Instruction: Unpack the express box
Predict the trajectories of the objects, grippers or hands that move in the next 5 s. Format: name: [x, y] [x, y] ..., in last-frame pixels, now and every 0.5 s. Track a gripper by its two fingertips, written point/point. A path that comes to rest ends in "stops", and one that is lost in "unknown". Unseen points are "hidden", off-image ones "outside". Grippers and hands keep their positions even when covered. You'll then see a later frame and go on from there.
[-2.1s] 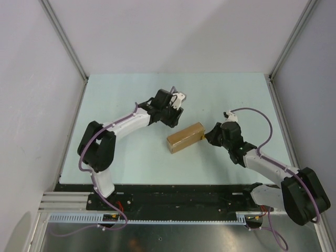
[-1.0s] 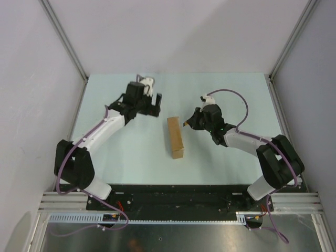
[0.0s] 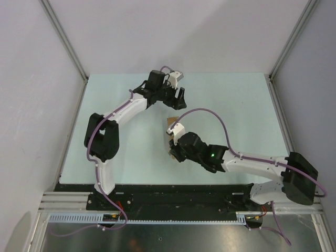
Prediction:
brown cardboard box: [175, 138] [177, 140] [179, 141] [184, 138] [186, 138] [187, 137] stops
yellow utility knife: [181, 151] [186, 147] [188, 145] hidden [211, 144] [216, 139] [220, 137] [227, 134] [224, 128] [222, 125] [220, 125]
robot's left gripper: [176, 101]/[186, 106] [173, 117]/[182, 121] [167, 122]/[176, 127] [169, 124]/[178, 130] [182, 110]/[191, 122] [192, 128]/[198, 141] [190, 130]/[196, 143] [189, 132]/[192, 140] stops
robot's right gripper: [171, 151]/[172, 150] [177, 147]/[178, 146] [186, 143]/[188, 142] [194, 140]/[195, 140] [202, 144]/[203, 144] [210, 138]/[211, 138] [211, 136]/[213, 136] [221, 133]/[222, 133] [219, 125]/[220, 125] [216, 124]/[217, 124] [215, 125]/[216, 125]

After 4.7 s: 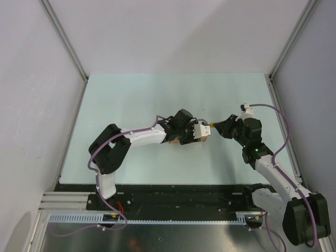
yellow utility knife: [221, 125] [220, 125] [218, 125] [218, 126] [220, 131] [221, 134] [223, 130] [222, 127] stops
robot's right gripper: [216, 124]/[217, 124] [214, 125]/[215, 125] [212, 124]/[213, 125] [211, 126]/[211, 126] [212, 132]/[213, 132] [216, 134]/[217, 134] [216, 129]/[217, 130] [216, 126]/[217, 126] [215, 125]/[216, 125] stops

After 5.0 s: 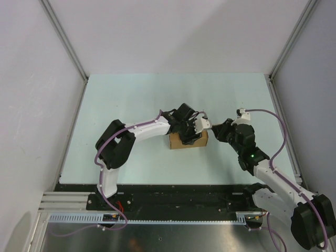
yellow utility knife: [220, 128] [220, 128] [221, 127] [221, 127] [220, 127] [219, 127] [219, 129] [225, 132] [231, 133] [235, 134] [236, 135]
robot's left gripper: [191, 136]/[193, 144] [191, 136]/[193, 144] [191, 136]/[193, 144] [191, 136]/[193, 144] [191, 136]/[193, 144] [191, 136]/[193, 144] [190, 136]/[192, 144] [190, 136]/[192, 144] [188, 130]/[193, 145] [188, 124]/[193, 140] [177, 94]/[189, 109]
robot's right gripper: [213, 127]/[214, 127] [214, 127]/[215, 127] [214, 126]/[215, 126] [215, 125]/[216, 125] [215, 126]/[216, 126] [213, 126]/[214, 126] [213, 128]/[214, 128] [215, 133]/[216, 133] [226, 129]/[227, 129] [224, 133]/[231, 138] [224, 127]/[235, 134]

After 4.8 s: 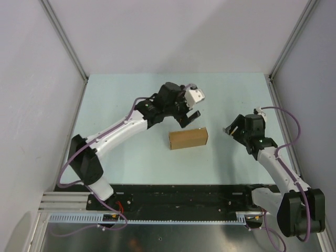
brown cardboard box: [188, 139] [188, 139] [188, 139] [191, 142] [182, 145] [175, 145] [178, 145] [179, 145] [179, 145] [178, 145] [173, 145]
robot's left gripper: [183, 102]/[193, 118] [155, 105]/[169, 113] [170, 150]/[175, 157] [178, 148]/[184, 151] [166, 130]/[172, 131] [154, 124]/[161, 124] [134, 113]/[149, 111] [139, 107]/[154, 108] [168, 132]/[182, 136] [172, 135]/[187, 138] [165, 134]/[177, 135]
robot's right gripper: [227, 129]/[237, 136] [200, 119]/[212, 121] [192, 121]/[202, 121] [196, 134]/[205, 134] [188, 141]/[198, 140] [177, 138]/[189, 136] [171, 139]/[184, 136] [183, 129]/[196, 129] [197, 140]/[209, 142] [198, 142]/[209, 144] [192, 141]/[203, 141]

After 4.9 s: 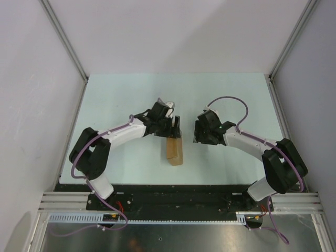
brown cardboard box: [174, 145] [165, 146] [164, 146] [163, 146] [162, 146] [159, 146] [158, 146] [158, 146] [159, 138] [160, 137] [162, 137]
robot's left gripper: [167, 135]/[179, 136] [155, 141]/[166, 139] [145, 140]/[156, 137] [148, 142]/[153, 141] [147, 143]/[150, 141] [146, 143]/[147, 142] [143, 147]/[145, 146] [146, 147]/[146, 147] [146, 133]/[146, 133] stops
robot's right gripper: [194, 141]/[206, 142] [184, 142]/[195, 141] [171, 143]/[183, 140] [166, 144]/[174, 141] [168, 142]/[171, 141] [168, 141]/[170, 141] [168, 141]/[170, 141] [167, 141]/[172, 140] [172, 133]/[184, 131] [162, 132]/[174, 128] [167, 135]/[179, 131]

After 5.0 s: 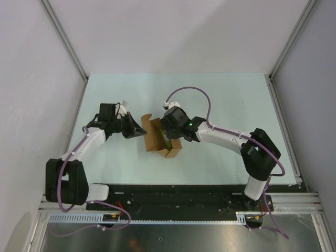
brown cardboard box: [162, 137] [165, 137] [164, 137] [163, 137] [163, 138] [163, 138] [163, 137] [163, 130] [162, 123] [157, 123] [152, 124]
lime green tube: [166, 139] [169, 141] [167, 140] [165, 141] [165, 140] [166, 141] [167, 141] [172, 126] [182, 113] [195, 115] [204, 119]
robot's left gripper: [146, 133]/[146, 133] [147, 132]/[147, 132] [149, 129]/[149, 129] [149, 129]/[149, 129] [149, 130]/[149, 130] [147, 131]/[147, 131] [146, 132]/[146, 132] [143, 130]/[143, 130] [140, 122]/[140, 122] [138, 122]/[138, 122] [133, 121]/[133, 121]
robot's right gripper: [166, 135]/[178, 131] [177, 132]/[188, 130] [178, 131]/[188, 130] [166, 134]/[174, 132] [166, 143]/[173, 141] [163, 146]/[169, 144] [165, 144]/[168, 143] [170, 127]/[173, 126] [183, 107]/[186, 107] [191, 109]/[194, 109] [207, 118]/[210, 118]

